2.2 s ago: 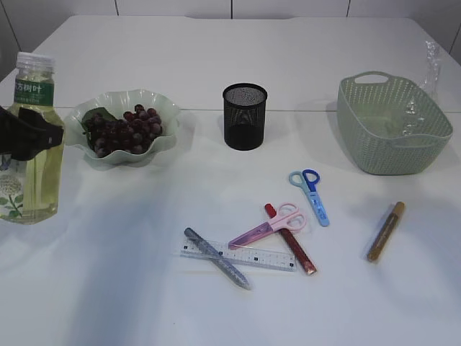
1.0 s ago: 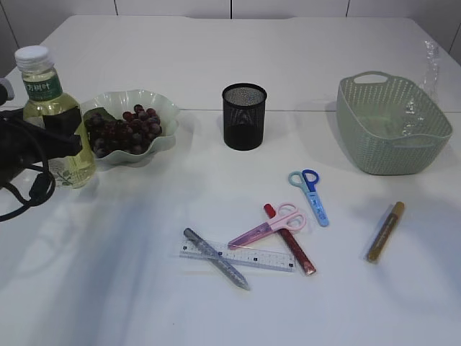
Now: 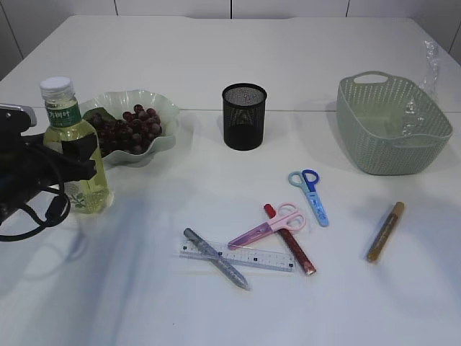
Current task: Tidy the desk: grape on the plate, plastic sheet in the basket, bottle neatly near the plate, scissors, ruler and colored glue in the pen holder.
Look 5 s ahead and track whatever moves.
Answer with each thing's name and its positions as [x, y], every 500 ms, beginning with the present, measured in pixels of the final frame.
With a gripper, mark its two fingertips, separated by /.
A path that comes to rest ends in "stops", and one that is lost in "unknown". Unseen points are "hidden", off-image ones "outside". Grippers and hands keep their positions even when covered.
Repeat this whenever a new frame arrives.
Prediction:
robot's left gripper: [65, 136]/[92, 138] [71, 139]/[98, 142] [69, 139]/[101, 143] [66, 143]/[100, 147] [65, 143]/[101, 148] [56, 126]/[95, 131] [53, 106]/[92, 113] [43, 88]/[84, 94] [21, 55]/[64, 62] outside/[15, 42] outside

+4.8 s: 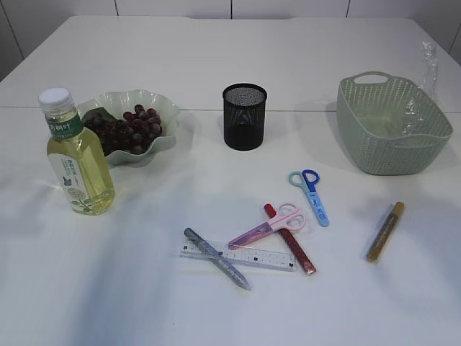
robot's right gripper: outside outside outside [407, 158]/[447, 158] [417, 163]/[458, 161] [366, 155]/[404, 156] [305, 147]/[338, 147] [301, 175]/[331, 173] [300, 179]/[330, 176] [299, 196]/[328, 193] [308, 193]/[338, 191]

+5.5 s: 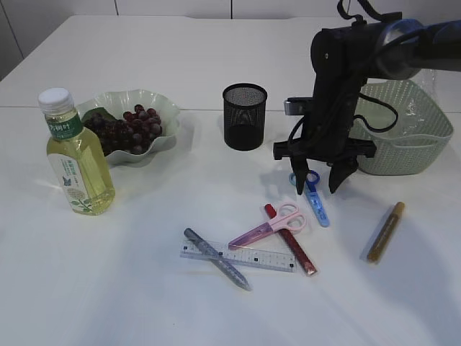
robot's right gripper: [300, 190]/[329, 189] [294, 176]/[322, 176] [290, 177]/[318, 177] [297, 188]/[325, 186] [297, 188]/[325, 187] [297, 195]/[325, 194] [297, 202]/[324, 200] [299, 202]/[325, 201] [305, 202]/[318, 201] [308, 202]/[316, 201] [306, 199]/[313, 199]

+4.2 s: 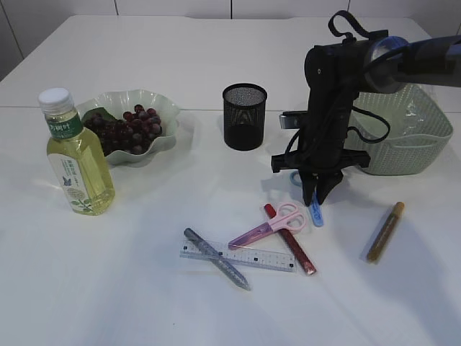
robot's right gripper: [308, 202]/[316, 201] [306, 202]/[315, 201] [307, 193]/[312, 192] [303, 193]/[317, 192] [302, 194]/[318, 192] [302, 200]/[318, 199] [301, 205]/[317, 204] stops

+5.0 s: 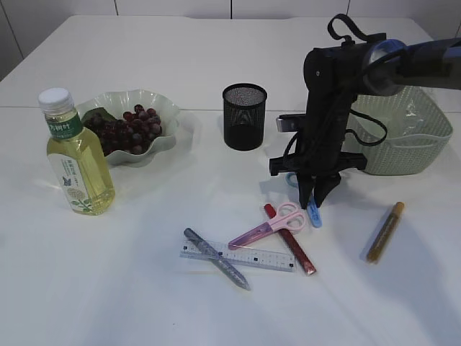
blue scissors: [308, 196] [307, 193] [307, 189] [314, 183] [323, 176] [324, 160] [311, 125] [283, 75] [262, 48] [249, 39] [245, 47]
robot's right gripper: [305, 204]/[314, 203] [302, 204]/[312, 203] [303, 201]/[312, 200] [306, 182]/[315, 181] [325, 179]/[334, 177] [321, 165]/[331, 163] [310, 145]/[319, 143] [281, 99]/[290, 97] [258, 51]/[267, 50] [243, 53]/[252, 52] [238, 62]/[246, 61]

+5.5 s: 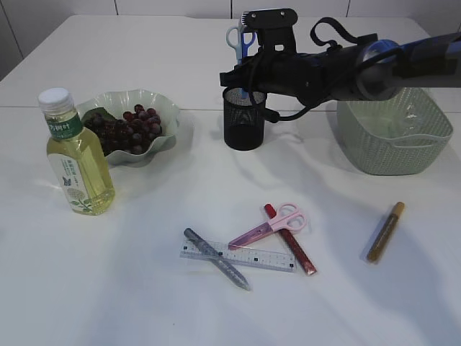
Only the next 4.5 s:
blue scissors: [243, 59] [242, 60] [241, 62] [240, 88] [240, 109] stops
robot's left gripper: outside outside outside outside outside outside outside outside [40, 118]/[64, 137] [71, 150]/[93, 169]
robot's right gripper: [237, 73]/[245, 72] [237, 73]/[245, 72] [237, 74]/[245, 73] [237, 74]/[245, 72] [234, 75]/[248, 72] [238, 63]/[252, 60] [251, 59]/[267, 58] [267, 63]/[284, 62] [286, 36]/[304, 36] [336, 54]/[356, 55]

